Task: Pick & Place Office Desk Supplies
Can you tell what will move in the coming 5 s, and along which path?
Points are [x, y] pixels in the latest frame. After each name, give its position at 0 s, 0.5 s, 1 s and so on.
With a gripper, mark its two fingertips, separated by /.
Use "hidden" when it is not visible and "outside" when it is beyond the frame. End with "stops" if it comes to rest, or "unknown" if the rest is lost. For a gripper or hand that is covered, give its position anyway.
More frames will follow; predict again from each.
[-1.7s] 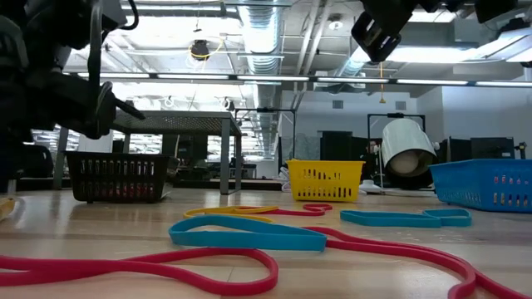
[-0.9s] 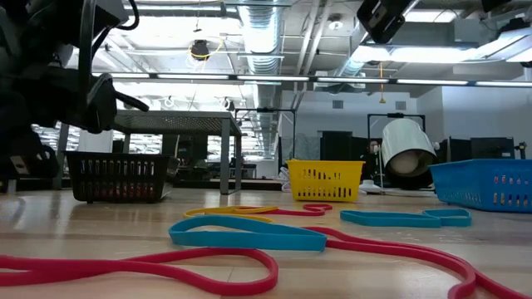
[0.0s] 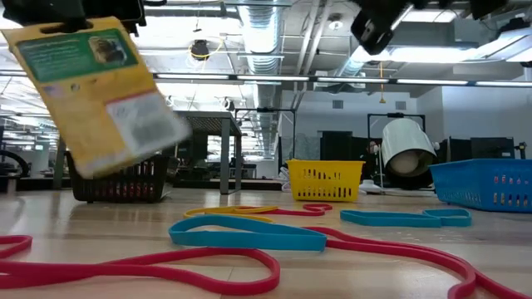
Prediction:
yellow retail package with green label: [96, 95] [149, 75] [202, 55] [198, 61] [198, 61] [199, 52] [199, 40] [209, 32] [212, 32] [250, 60] [288, 87]
robot's left gripper: [79, 25]/[79, 25] [166, 1]/[166, 1] [174, 5]/[174, 5] [168, 14]/[168, 14] [168, 14]/[168, 14] [168, 2]/[168, 2] outside outside outside outside outside
robot's right gripper: outside outside outside outside/[230, 20] outside/[215, 5] [212, 6]/[206, 42] [208, 9]/[203, 39] [206, 36]/[204, 42] [209, 33]/[208, 38] [237, 13]/[236, 18] [295, 77]/[295, 79]

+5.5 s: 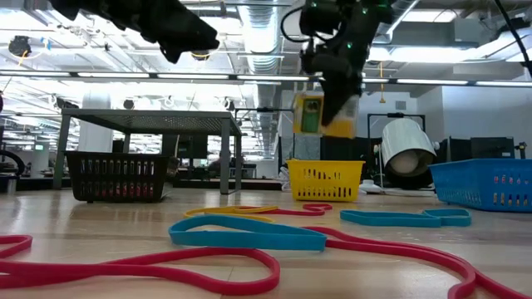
yellow retail package with green label: [326, 115] [323, 122] [318, 137] [319, 149] [323, 149] [320, 155] [315, 164] [313, 169] stops
robot's left gripper: [219, 45]/[217, 37] [221, 49]/[219, 41] [220, 51]/[218, 44] [217, 55]/[216, 48] [217, 55]/[216, 48] [217, 55]/[216, 48] [217, 55]/[216, 48] [217, 56]/[215, 50] [219, 38]/[216, 29] outside [240, 32]/[233, 19]
robot's right gripper: [323, 124]/[324, 124] [317, 135]/[318, 135] [311, 143]/[313, 143] [315, 156]/[316, 156] [320, 158]/[321, 158] [313, 159]/[317, 159] [303, 156]/[314, 158] [294, 140]/[305, 142] [322, 50]/[328, 64] [401, 7]/[395, 34] [389, 8]/[383, 28]

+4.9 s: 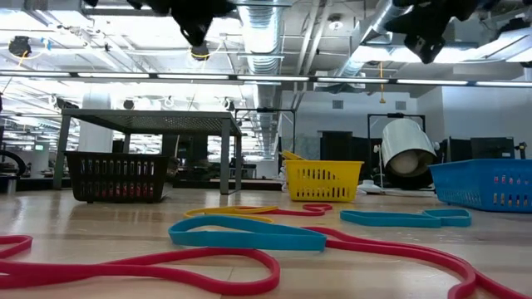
yellow rubber band: [231, 213] [231, 213] [231, 213] [232, 211] [237, 209] [230, 195] [198, 123] [168, 72] [132, 95] [136, 135] [142, 152]
robot's left gripper: [235, 6]/outside [234, 99]/[224, 90] [226, 170]/[220, 162] [233, 196]/[229, 194] [231, 213]/[228, 214] [228, 209]/[228, 209] [230, 87]/[230, 86] [198, 36]/[198, 36] [154, 64]/[154, 64] [148, 123]/[148, 123] [145, 136]/[145, 136]
robot's right gripper: [393, 5]/[385, 27] [394, 7]/[387, 25] [384, 40]/[379, 55] [386, 32]/[379, 48] [392, 27]/[384, 44] [391, 28]/[383, 45] [392, 30]/[384, 47] [395, 38]/[387, 54] [396, 41]/[388, 56] stops

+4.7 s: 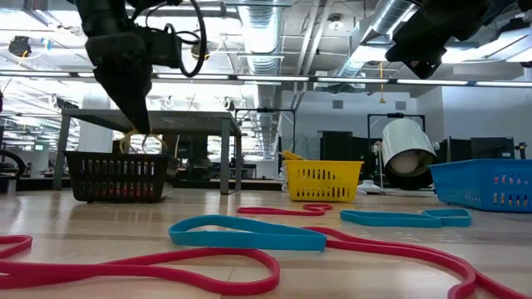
yellow rubber band: [141, 151] [143, 153] [126, 188] stops
red rubber band: [287, 210] [287, 210] [287, 210] [287, 210] [287, 210] [287, 210] [287, 210] [287, 210] [269, 155] [248, 86] [226, 17]
robot's left gripper: [147, 133]/[147, 133] [148, 135]/[148, 135] [141, 138]/[139, 132] [203, 78]/[200, 50] [246, 96]/[238, 80] [253, 159]/[241, 152] [262, 209]/[250, 211] [264, 220]/[256, 225] [259, 207]/[259, 207] [263, 75]/[263, 75] [222, 7]/[222, 7]
robot's right gripper: [394, 43]/[387, 58] [394, 43]/[387, 58] [394, 43]/[387, 58] [394, 43]/[387, 58] [396, 45]/[388, 60] [397, 49]/[390, 63] [398, 50]/[390, 64] [399, 52]/[392, 66] stops

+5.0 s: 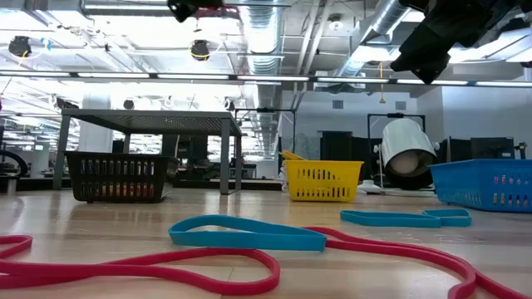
red rubber band: [226, 17] [158, 40] [148, 106] [141, 126] [142, 131] [143, 135] [135, 167] [130, 187] stops
robot's left gripper: [222, 7]/[222, 7] [167, 26]/[167, 25] [138, 79]/[138, 79] [133, 103]/[133, 103] [132, 108]/[132, 108] [131, 109]/[129, 105] [153, 109]/[150, 91] [149, 113]/[144, 98] [183, 47]/[171, 12] [194, 56]/[162, 18] [203, 136]/[166, 107]
robot's right gripper: [400, 54]/[393, 68] [401, 55]/[393, 69] [401, 55]/[393, 68] [401, 55]/[393, 69] [401, 55]/[393, 68] [401, 55]/[393, 68] [399, 53]/[392, 67] [402, 65]/[395, 78] [384, 66]/[379, 78] [385, 62]/[380, 74] [388, 59]/[382, 72]

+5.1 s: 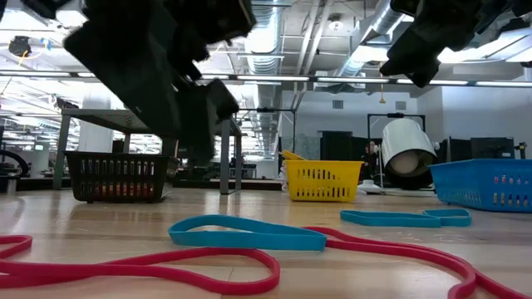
wide blue rubber band: [247, 234] [248, 228] [247, 223] [240, 212] [241, 114] [199, 100] [161, 99] [145, 144] [135, 145] [129, 159] [129, 182]
robot's left gripper: [205, 158]/[167, 134] [230, 224]/[200, 228] [224, 228]/[212, 229] [205, 214]/[205, 214] [224, 81]/[224, 81] [206, 43]/[206, 43] [158, 98]/[158, 98] [131, 136]/[131, 136] [121, 140]/[121, 140] [119, 142]/[120, 139] [146, 106]/[142, 79]
robot's right gripper: [388, 59]/[382, 72] [388, 58]/[382, 71] [394, 53]/[387, 67] [394, 53]/[387, 67] [394, 53]/[387, 67] [390, 46]/[382, 60] [378, 53]/[373, 64] [376, 53]/[373, 66] [371, 70]/[369, 81] [365, 63]/[364, 74] [366, 63]/[365, 74]

